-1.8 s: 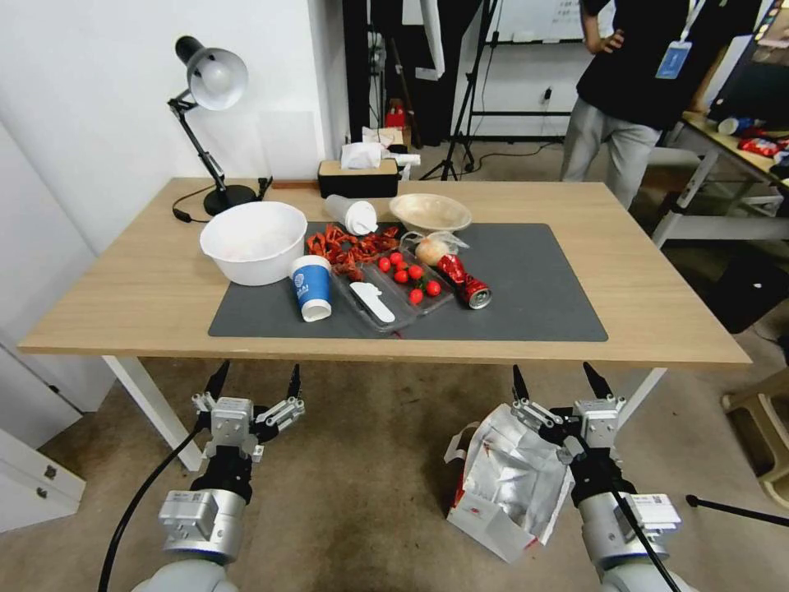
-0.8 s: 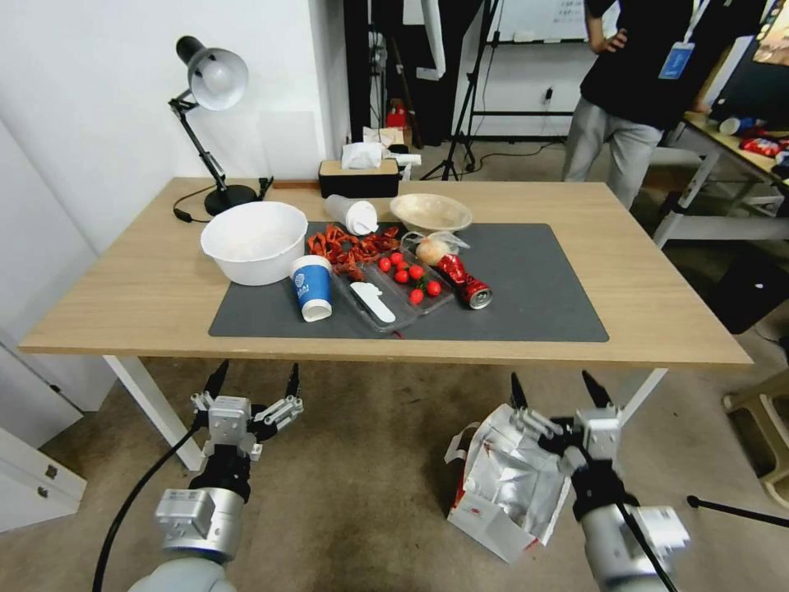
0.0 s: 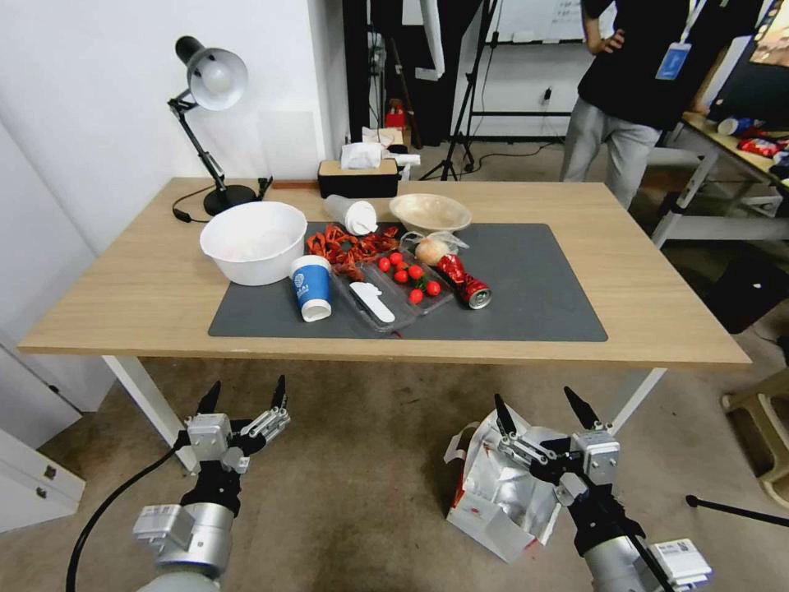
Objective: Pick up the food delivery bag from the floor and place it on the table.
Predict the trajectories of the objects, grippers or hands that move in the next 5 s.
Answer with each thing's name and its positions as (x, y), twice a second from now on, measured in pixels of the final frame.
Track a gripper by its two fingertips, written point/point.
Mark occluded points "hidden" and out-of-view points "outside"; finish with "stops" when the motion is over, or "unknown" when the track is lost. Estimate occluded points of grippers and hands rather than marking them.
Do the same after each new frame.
white and red food delivery bag: (510, 482) (510, 482) (512, 480) (514, 479) (516, 477) (519, 474) (520, 471) (522, 468) (524, 465) (526, 462) (528, 458)
crushed red soda can: (464, 281) (464, 281) (465, 277) (466, 274) (468, 264) (469, 255) (472, 247) (474, 238) (476, 228) (478, 218) (480, 208)
robot's left gripper: (222, 383)/(284, 377) (217, 401)/(278, 393) (212, 405)/(273, 394) (211, 405)/(272, 396) (215, 406)/(276, 398) stops

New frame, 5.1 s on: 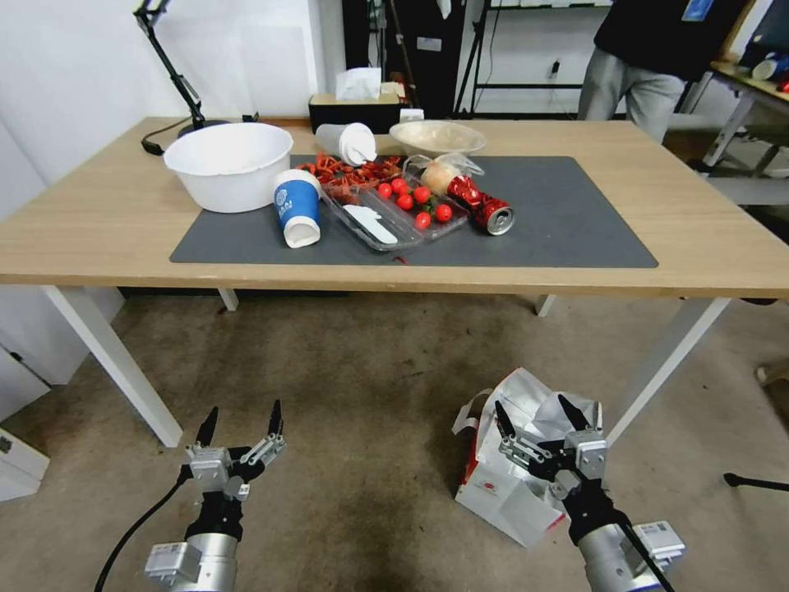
white and red food delivery bag: (529, 458) (531, 453) (534, 449) (537, 446) (540, 442) (542, 438) (545, 434) (548, 430) (551, 424) stops
crushed red soda can: (481, 206) (483, 195) (486, 183) (489, 170) (491, 157) (495, 144) (498, 130) (501, 115) (505, 98) (508, 86) (507, 87)
robot's right gripper: (559, 398)/(499, 404) (559, 398)/(499, 404) (560, 396)/(499, 402) (561, 398)/(500, 403) (560, 399)/(500, 405) (560, 400)/(500, 406) (559, 402)/(499, 407) (559, 402)/(499, 407) (559, 403)/(499, 408) (559, 403)/(500, 408) (648, 383)/(580, 372)

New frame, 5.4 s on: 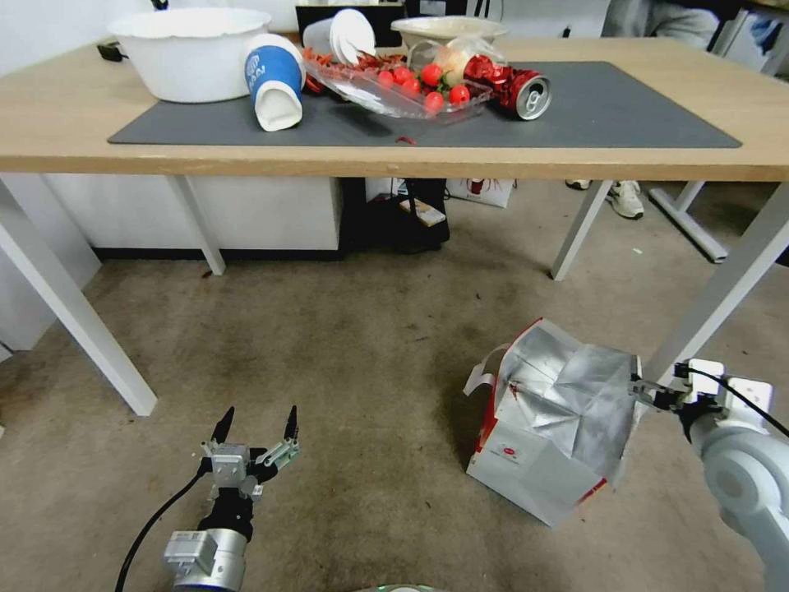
white and red food delivery bag: (554, 422) (554, 422) (554, 423) (554, 423) (554, 423) (541, 412) (532, 432) (528, 463) (525, 486) (524, 494) (524, 497)
robot's left gripper: (236, 408)/(296, 407) (236, 407)/(295, 405) (235, 406)/(293, 404) (233, 407)/(292, 404) (230, 406)/(289, 403) (225, 404)/(285, 400) (219, 398)/(280, 393) (213, 391)/(275, 383) (218, 388)/(279, 382) (223, 388)/(284, 383) (228, 387)/(289, 385)
robot's right gripper: (706, 388)/(637, 374) (664, 407)/(604, 396) (646, 415)/(590, 404) (635, 421)/(596, 412) (620, 416)/(613, 414) (593, 388)/(593, 388) (549, 355)/(548, 355) (525, 402)/(525, 402) (522, 414)/(522, 414) (521, 421)/(521, 421) (520, 420)/(520, 421)

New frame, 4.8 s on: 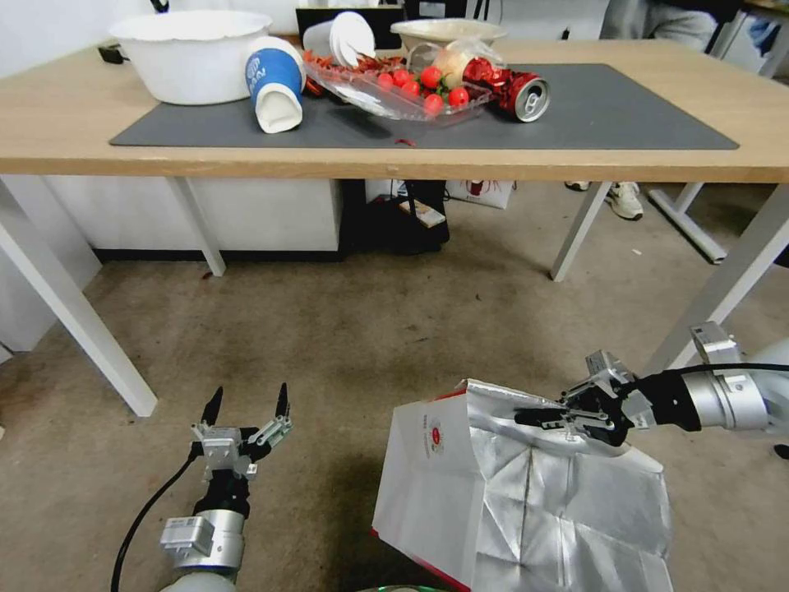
crushed red soda can: (507, 90) (503, 104) (499, 121) (496, 136) (493, 150) (489, 165) (487, 176) (485, 188) (482, 200) (479, 211) (477, 221)

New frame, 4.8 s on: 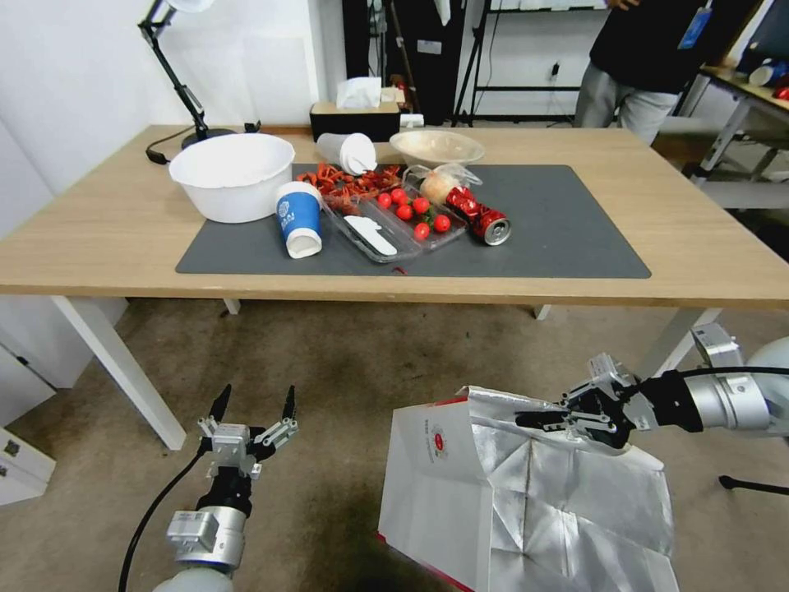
white and red food delivery bag: (526, 501) (525, 504) (525, 504) (525, 505) (524, 506) (524, 507) (524, 507) (523, 506) (521, 506) (505, 472) (495, 385)
crushed red soda can: (478, 216) (476, 228) (473, 237) (472, 246) (470, 254) (468, 263) (466, 271) (465, 278) (464, 283) (464, 284) hidden
robot's right gripper: (521, 424)/(521, 424) (519, 426)/(519, 426) (519, 427)/(519, 428) (519, 426)/(519, 427) (518, 428)/(518, 429) (517, 429)/(517, 429) (518, 429)/(518, 429) (517, 428)/(517, 428) (517, 427)/(517, 427) (512, 418)/(512, 418) (517, 287)/(517, 287)

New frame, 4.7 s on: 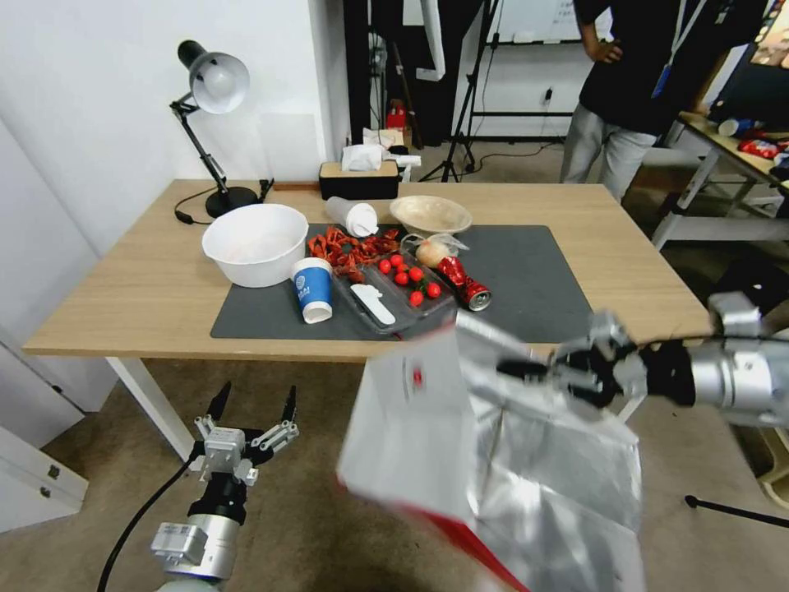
white and red food delivery bag: (496, 450) (494, 342) (518, 261) (581, 220) (596, 206) (579, 211) (587, 205) (573, 211) (580, 213) (591, 214) (587, 221)
robot's right gripper: (502, 376)/(502, 376) (525, 254)/(525, 255) (592, 157)/(591, 157) (677, 146)/(676, 145) (668, 173)/(668, 173) (632, 179)/(631, 179) (642, 155)/(642, 155) (634, 175)/(634, 175) (633, 181)/(633, 181) (656, 181)/(655, 181) (662, 187)/(655, 180)

